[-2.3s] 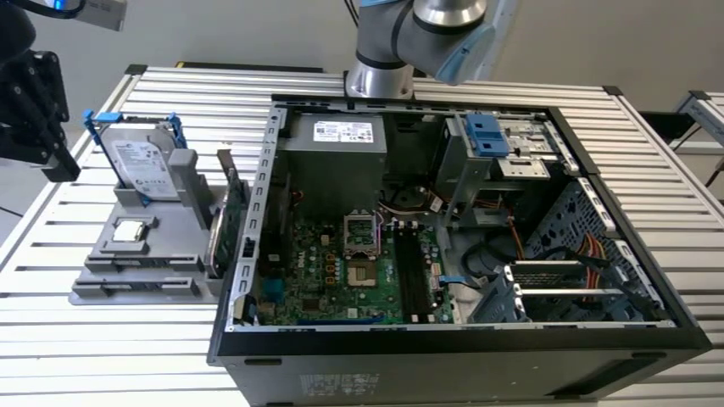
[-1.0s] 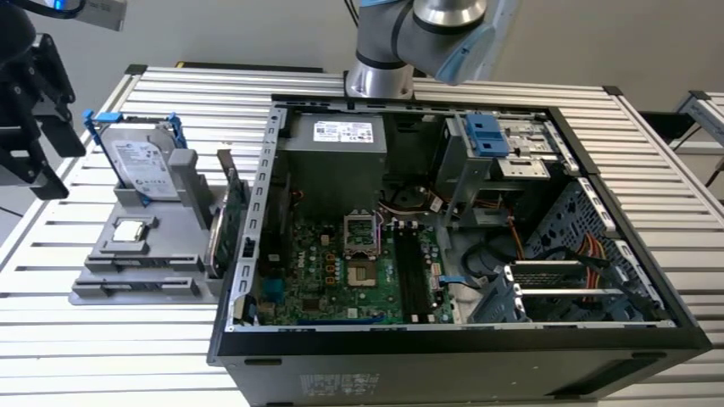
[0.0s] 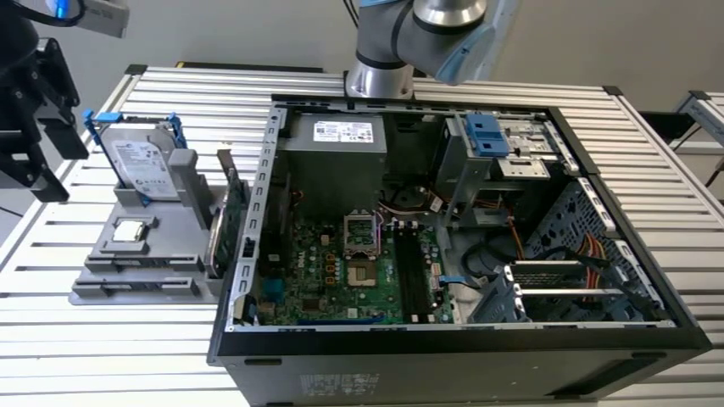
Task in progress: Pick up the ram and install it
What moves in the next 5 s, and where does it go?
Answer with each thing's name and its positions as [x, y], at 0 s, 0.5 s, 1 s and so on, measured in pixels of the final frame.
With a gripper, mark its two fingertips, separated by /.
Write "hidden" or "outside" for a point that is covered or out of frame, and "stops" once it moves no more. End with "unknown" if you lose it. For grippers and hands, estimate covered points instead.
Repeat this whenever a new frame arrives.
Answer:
gripper: [76, 137]/[42, 205] [77, 139]/[44, 207] [78, 141]/[46, 209] [80, 143]/[48, 211] [82, 145]/[49, 212] [84, 147]/[51, 214] [86, 148]/[52, 215] [87, 150]/[53, 216] stops

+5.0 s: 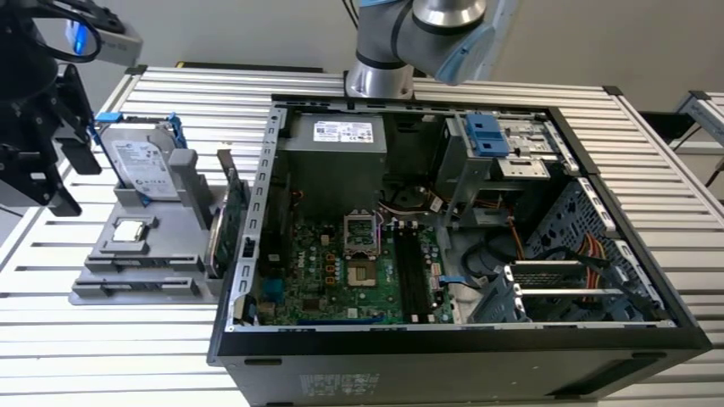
gripper: [90, 154]/[57, 220] [91, 155]/[58, 221] [91, 156]/[59, 223] [92, 158]/[60, 224] [93, 159]/[61, 225] [94, 160]/[62, 226] [95, 162]/[63, 228] [96, 163]/[64, 229] stops

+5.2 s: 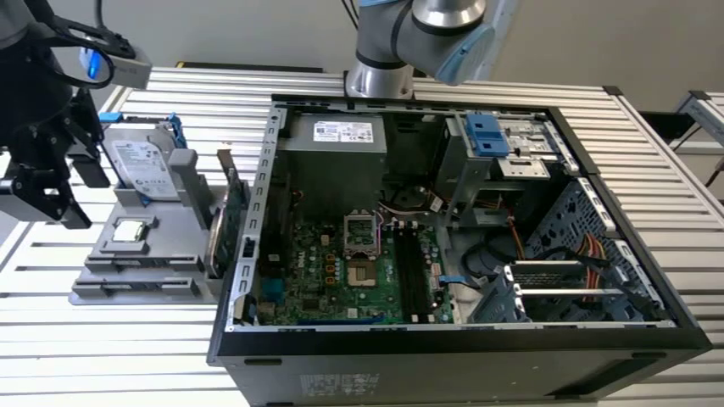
gripper: [99, 168]/[68, 233] [100, 169]/[69, 234] [101, 170]/[70, 235] [101, 171]/[71, 236] [102, 172]/[72, 237] [103, 173]/[73, 238] [104, 175]/[74, 239] stops

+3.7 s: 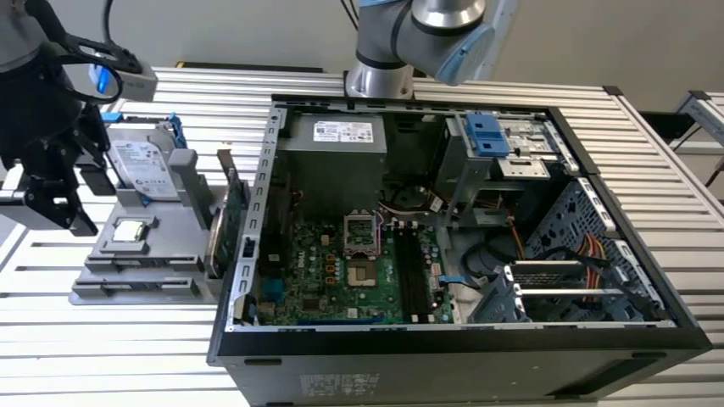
gripper: [105, 176]/[76, 241] [106, 177]/[77, 242] [107, 179]/[78, 243] [108, 180]/[79, 244] [109, 181]/[80, 245] [110, 182]/[81, 246] [111, 183]/[83, 247] [113, 184]/[85, 247] stops

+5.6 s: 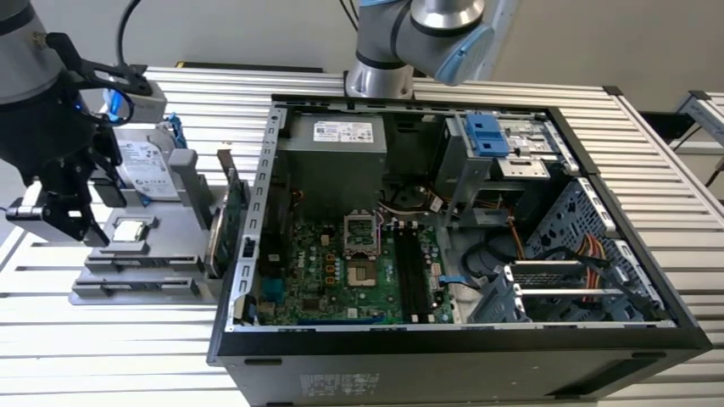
gripper: [117, 189]/[88, 251] [118, 190]/[89, 252] [118, 191]/[90, 253] [119, 192]/[91, 254] [120, 193]/[92, 255] [121, 195]/[93, 257] [122, 196]/[94, 258] [123, 198]/[95, 259] [124, 200]/[97, 262] stops

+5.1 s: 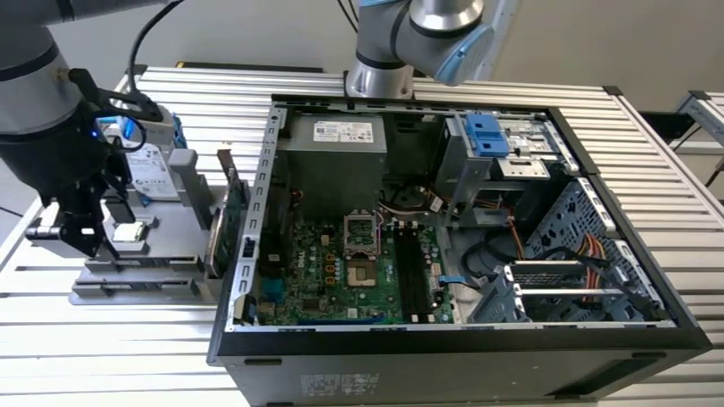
gripper: [126, 206]/[99, 267] [127, 208]/[100, 269] [129, 211]/[100, 271] [130, 213]/[101, 273] [131, 215]/[102, 275] [132, 217]/[104, 277] [134, 220]/[106, 280] [135, 222]/[108, 282] [137, 225]/[110, 284] [140, 228]/[113, 287] [142, 230]/[117, 290]

